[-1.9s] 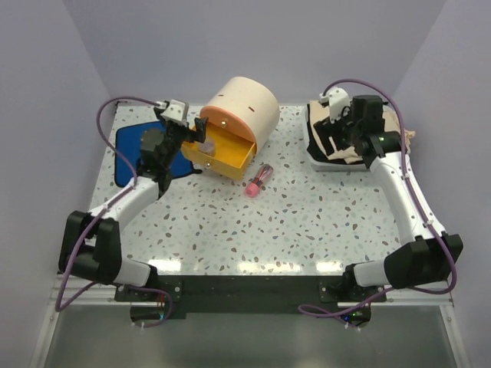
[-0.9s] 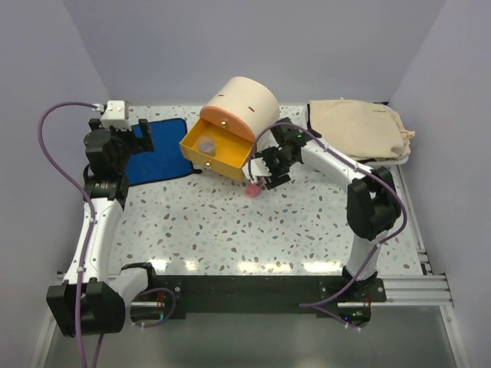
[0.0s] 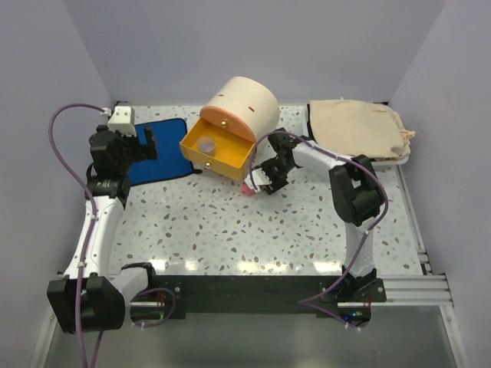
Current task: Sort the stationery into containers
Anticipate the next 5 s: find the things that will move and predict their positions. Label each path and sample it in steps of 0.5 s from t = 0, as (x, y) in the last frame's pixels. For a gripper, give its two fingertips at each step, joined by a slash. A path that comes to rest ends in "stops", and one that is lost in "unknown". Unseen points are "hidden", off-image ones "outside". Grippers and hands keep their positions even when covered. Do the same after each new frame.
pink-capped pencil tube: (258, 180) (268, 186) (252, 161) (232, 140) (228, 140) (224, 140) (223, 144) (224, 149) stops
robot's left gripper: (125, 138)/(154, 139) (131, 141)/(159, 142) (137, 141)/(163, 141) (137, 142)/(163, 141) (135, 149)/(161, 148) (135, 149)/(161, 148) (135, 150)/(161, 149) (143, 152)/(169, 153) (144, 152)/(170, 154) (152, 161)/(176, 164) (182, 158)/(182, 158)
robot's right gripper: (270, 188)/(262, 177) (281, 191)/(274, 179) (269, 142)/(273, 125) (242, 152)/(249, 141) (236, 153)/(244, 142) (231, 152)/(239, 142) (231, 155)/(239, 146) (230, 154)/(241, 142) (232, 151)/(243, 138) (252, 149)/(266, 133) (264, 149)/(280, 135)

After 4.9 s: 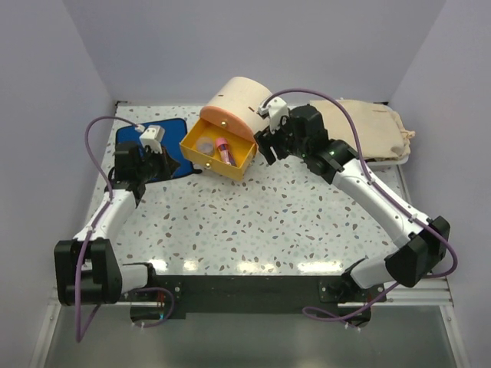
pink-capped pencil tube: (226, 152) (227, 148) (232, 141) (241, 138) (238, 137) (241, 135) (250, 131) (252, 130) (248, 130) (251, 127) (256, 126)
cream round drawer organizer: (240, 120) (242, 118) (250, 113) (253, 111) (253, 110) (254, 108) (255, 106) (256, 105) stops
yellow drawer: (219, 149) (221, 145) (229, 138) (232, 136) (234, 134) (237, 132) (243, 130) (245, 129) (245, 129) (249, 126) (251, 126)
small clear round jar: (206, 145) (207, 139) (215, 130) (218, 127) (220, 127) (220, 127) hidden hidden hidden hidden (233, 120)
robot's left gripper: (179, 163)/(179, 163) (198, 153)/(198, 153) (207, 141)/(207, 141) (212, 138)/(212, 138) (213, 143)/(213, 143) (232, 148)/(232, 148) (239, 147)/(239, 147) (239, 144)/(239, 144) (240, 143)/(240, 143) (243, 138)/(243, 138) (243, 135)/(243, 135)
robot's right gripper: (260, 148)/(276, 133) (273, 139)/(291, 127) (278, 135)/(297, 124) (285, 123)/(303, 115) (276, 86)/(293, 81) (270, 77)/(287, 73) (265, 79)/(281, 74) (254, 82)/(269, 77) (227, 88)/(241, 80) (229, 90)/(242, 82) (229, 85)/(242, 78)

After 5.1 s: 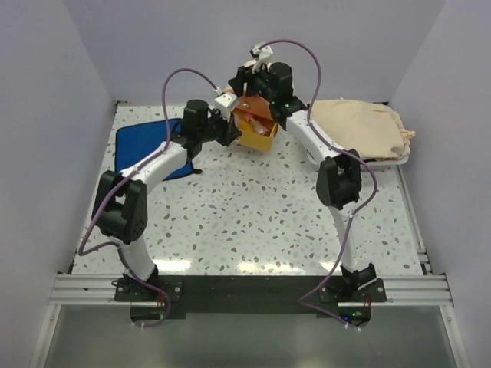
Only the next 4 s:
yellow drawer: (251, 126) (250, 126) (251, 125) (252, 122) (253, 120) (254, 116) stops
robot's left gripper: (241, 133)/(241, 133) (230, 131)/(230, 131) (232, 137)/(232, 137) (237, 131)/(237, 131) (239, 128)/(239, 128) (242, 125)/(242, 125) (244, 125)/(244, 125) (215, 133)/(235, 144) (164, 125)/(190, 133)
robot's right gripper: (229, 82)/(243, 76) (235, 77)/(250, 72) (237, 78)/(252, 73) (238, 78)/(252, 73) (238, 79)/(252, 74) (238, 79)/(252, 74) (237, 79)/(251, 74) (245, 85)/(266, 80) (280, 132)/(306, 129)

